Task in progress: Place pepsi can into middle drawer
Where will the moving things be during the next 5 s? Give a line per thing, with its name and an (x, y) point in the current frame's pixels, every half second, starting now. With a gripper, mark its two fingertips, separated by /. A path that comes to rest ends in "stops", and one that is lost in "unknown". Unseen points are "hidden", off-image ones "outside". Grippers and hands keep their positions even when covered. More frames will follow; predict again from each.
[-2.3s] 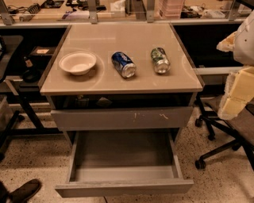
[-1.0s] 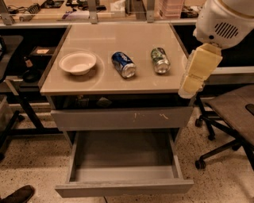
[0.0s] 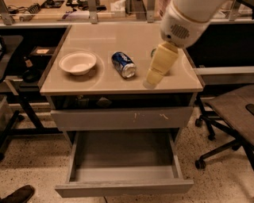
robot gripper with yellow fingers: (148, 86)/(165, 36) (142, 85)/(159, 37) (131, 83)/(151, 39) (120, 80)/(143, 42) (116, 76)/(141, 43) (112, 72)/(139, 45) (110, 71)/(139, 48) (108, 72)/(139, 52) (106, 73)/(139, 56) (110, 74)/(138, 58) (114, 73)/(134, 61)

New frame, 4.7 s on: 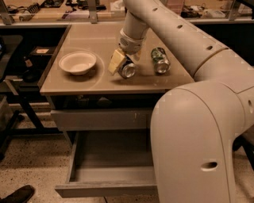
blue Pepsi can: (123, 65) (123, 65) (122, 65) (122, 64) (128, 67) (133, 73) (133, 78) (136, 82) (143, 101) (148, 119) (147, 130)
robot gripper with yellow fingers: (111, 74)/(137, 59) (116, 73)/(132, 61) (118, 72)/(130, 62) (118, 71)/(129, 61) (124, 75)/(135, 64) (129, 82)/(139, 70) (129, 87)/(140, 75) (132, 92)/(143, 79) (139, 110)/(150, 97) (142, 129)/(154, 115) (141, 139)/(153, 126)

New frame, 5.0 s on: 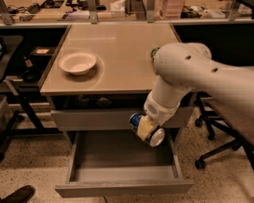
blue Pepsi can: (147, 130) (143, 146) (142, 151) (142, 158) (143, 168) (140, 167) (138, 166) (132, 163) (128, 162) (126, 162) (125, 163)
robot gripper with yellow fingers: (141, 139)/(153, 126) (137, 155)/(150, 143) (136, 160)/(149, 149) (136, 166)/(150, 156) (137, 174)/(152, 167) (134, 172)/(150, 167) (131, 171)/(148, 167) (125, 168)/(140, 165) (121, 166)/(136, 165) (119, 166)/(134, 165) (117, 167)/(132, 165)

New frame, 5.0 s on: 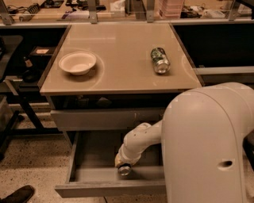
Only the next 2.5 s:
blue Pepsi can: (125, 163) (124, 165) (125, 167) (124, 167) (124, 168) (124, 169)
robot gripper with yellow fingers: (117, 167)/(132, 165) (116, 168)/(132, 167) (117, 170)/(132, 168) (116, 170)/(132, 168) (112, 169)/(135, 168) (106, 167)/(140, 167)

